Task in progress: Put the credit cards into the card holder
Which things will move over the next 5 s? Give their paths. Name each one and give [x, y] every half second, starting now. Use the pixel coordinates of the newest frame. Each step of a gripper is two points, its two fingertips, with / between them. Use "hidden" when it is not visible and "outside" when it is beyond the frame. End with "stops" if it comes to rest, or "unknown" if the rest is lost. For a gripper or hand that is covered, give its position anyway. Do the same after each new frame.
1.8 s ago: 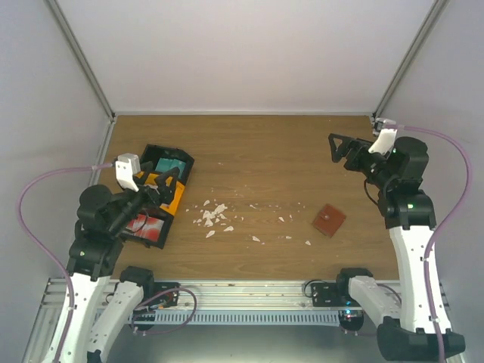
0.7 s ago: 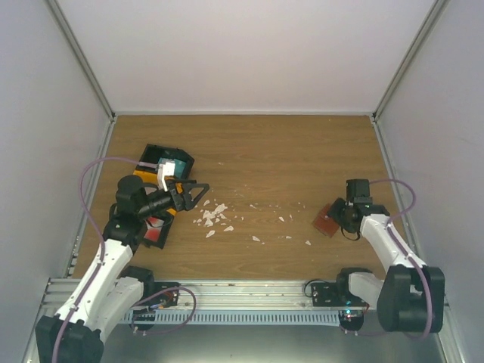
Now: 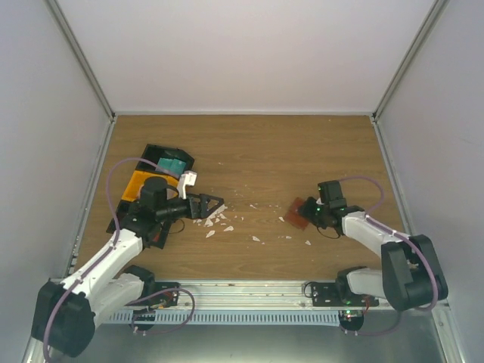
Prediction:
brown leather card holder: [299, 213] [294, 213] [289, 213] [285, 213] [281, 212] [280, 206] [278, 201] [276, 204] stops
robot's left gripper: [209, 200]/[223, 201] [242, 215]/[254, 216] [273, 211]/[279, 212] [272, 210]/[276, 211] [271, 209]/[274, 210] [263, 208]/[273, 209] [260, 203]/[273, 207] [259, 200]/[272, 205] [263, 200]/[271, 203] [249, 204]/[260, 207] [255, 203]/[267, 207]
robot's right gripper: [299, 210]/[306, 214] [299, 206]/[310, 212] [295, 207]/[303, 213] [287, 210]/[294, 215] [281, 211]/[285, 215] [282, 206]/[283, 206] [278, 205]/[279, 205] stops

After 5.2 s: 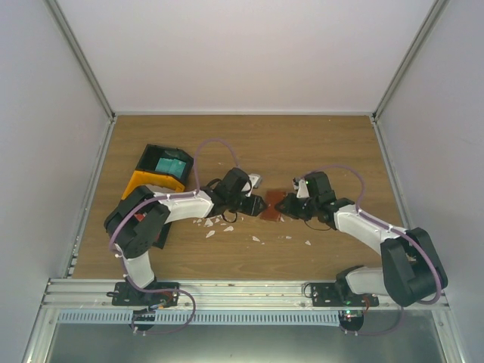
brown leather card holder: [273, 206] [270, 211] [273, 207] [273, 209] [268, 211] [259, 212] [251, 211] [250, 210] [248, 203] [247, 198] [245, 196]
robot's left gripper: [257, 204]/[266, 207] [257, 206]/[258, 207] [260, 198]/[261, 199] [266, 198]/[267, 198] [258, 201]/[259, 201] [233, 202]/[241, 203] [227, 195]/[234, 196] [236, 198]/[240, 198] [233, 196]/[236, 196] [233, 197]/[237, 197] [238, 181]/[243, 181]
robot's right gripper: [276, 207]/[277, 207] [273, 211]/[281, 213] [274, 206]/[291, 211] [287, 199]/[297, 203] [275, 214]/[282, 215] [248, 209]/[257, 209] [239, 208]/[253, 207] [243, 206]/[255, 205] [245, 192]/[256, 192] stops

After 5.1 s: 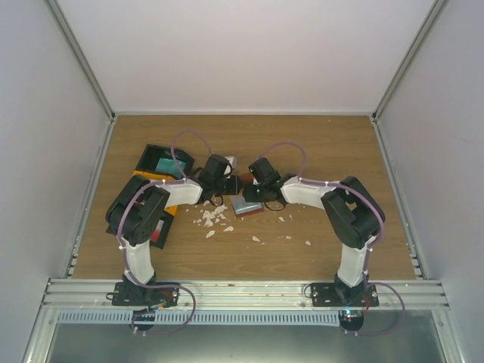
brown leather card holder: [245, 195] [247, 197] [245, 204] stops
robot's left gripper: [237, 184]/[242, 184] [238, 188]/[241, 188] [248, 191]/[250, 191] [256, 199]/[258, 200] [255, 198]/[257, 199] [235, 194]/[243, 194] [229, 199]/[236, 199] [235, 202]/[241, 202] [228, 201]/[238, 202] [232, 205]/[241, 205] [239, 208]/[246, 207]
robot's right gripper: [244, 195]/[253, 194] [248, 192]/[257, 191] [248, 213]/[256, 212] [249, 208]/[257, 208] [256, 204]/[261, 204] [251, 209]/[257, 209] stops

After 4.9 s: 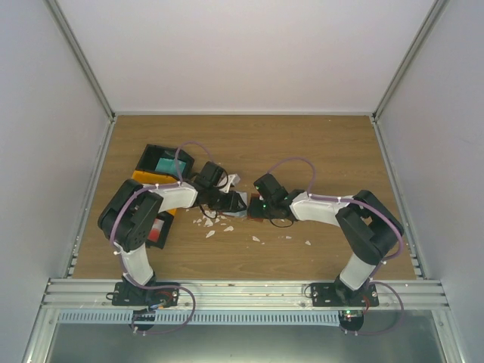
robot's left gripper: [238, 208]/[246, 208] [244, 203]/[250, 202] [245, 204]/[249, 203] [247, 202]/[252, 200] [239, 195]/[248, 194] [242, 203]/[248, 202] [253, 204]/[259, 203] [254, 209]/[259, 208] [249, 201]/[255, 201] [203, 181]/[217, 180] [163, 191]/[175, 185]
robot's right gripper: [249, 210]/[256, 210] [249, 209]/[258, 210] [244, 210]/[257, 211] [248, 208]/[256, 209] [248, 206]/[256, 207] [253, 208]/[260, 208] [261, 195]/[271, 197] [259, 200]/[262, 201] [257, 203]/[261, 204] [259, 202]/[265, 203] [261, 203]/[266, 204]

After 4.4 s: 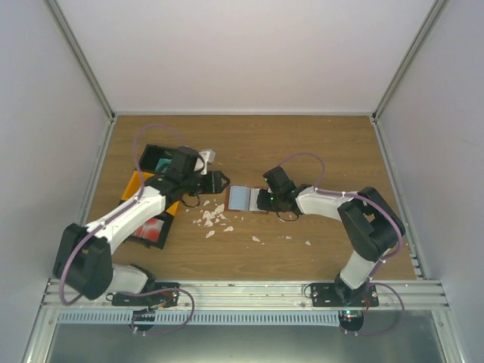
robot's left gripper: [216, 182]/[229, 181] [168, 188]/[181, 184] [159, 194]/[172, 188] [160, 194]/[171, 189] [167, 190]/[175, 187] [168, 194]/[176, 191] [162, 196]/[174, 191] [169, 195]/[177, 193] [164, 195]/[176, 191] [167, 195]/[176, 193] [171, 193]/[179, 190]

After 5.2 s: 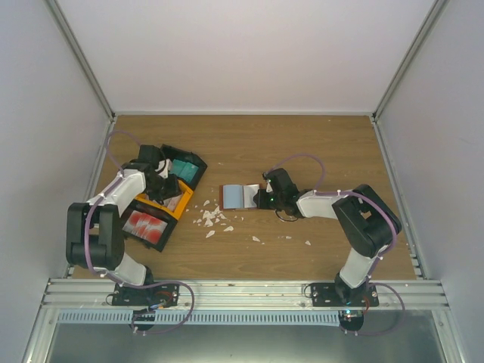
white card with pink pattern: [168, 198] [167, 199] [167, 199] [167, 199] [166, 197] [165, 190] [181, 182] [202, 172] [208, 173] [213, 173] [225, 170]
robot's left gripper: [173, 195]/[181, 192] [178, 198]/[186, 195] [178, 195]/[187, 192] [175, 198]/[184, 196] [177, 196]/[178, 195] [167, 182]/[168, 181] [182, 162]/[182, 162] [197, 164]/[197, 163] [200, 167]/[200, 166] [202, 168]/[202, 167] [202, 176]/[209, 168]
robot's right gripper: [255, 200]/[258, 200] [255, 200]/[258, 200] [255, 200]/[258, 200] [253, 199]/[257, 199] [253, 199]/[257, 199] [256, 200]/[261, 200] [252, 182]/[264, 182] [221, 181]/[225, 183] [216, 176]/[218, 178] [214, 176]/[214, 177] [232, 172]/[232, 172]

